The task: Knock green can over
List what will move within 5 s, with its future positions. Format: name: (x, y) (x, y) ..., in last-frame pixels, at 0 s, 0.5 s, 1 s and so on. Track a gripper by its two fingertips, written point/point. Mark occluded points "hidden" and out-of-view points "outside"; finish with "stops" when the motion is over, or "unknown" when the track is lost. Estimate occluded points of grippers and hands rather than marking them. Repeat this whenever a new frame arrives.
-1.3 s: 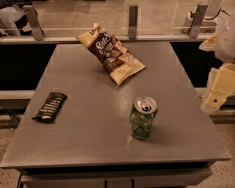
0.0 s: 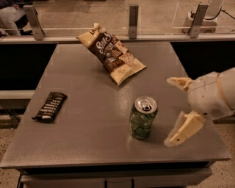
green soda can: (143, 118) (143, 118) (143, 118) (142, 118) (141, 117) (141, 117) (141, 117) (141, 117) (138, 111) (137, 104) (135, 90)
robot gripper: (168, 80)/(167, 144) (159, 89)/(154, 149) (158, 88)/(153, 149) (154, 85)/(149, 143) (149, 82)/(145, 137) (148, 83)/(143, 139) (147, 86)/(140, 142) (143, 86)/(136, 135) (137, 94)/(131, 121) (136, 88)/(129, 112) (133, 75)/(127, 97)

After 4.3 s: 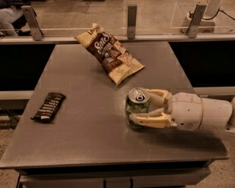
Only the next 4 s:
green soda can: (137, 108) (135, 94) (137, 95) (141, 102) (143, 105) (143, 106) (143, 106) (143, 102) (143, 105)
robot gripper: (137, 93)/(130, 117) (134, 79)/(128, 102) (132, 82)/(129, 102) (131, 93)/(132, 111) (131, 97)/(133, 115) (132, 98)/(133, 117) (132, 98)/(134, 119) (139, 81)/(141, 125) (146, 72)/(148, 118)

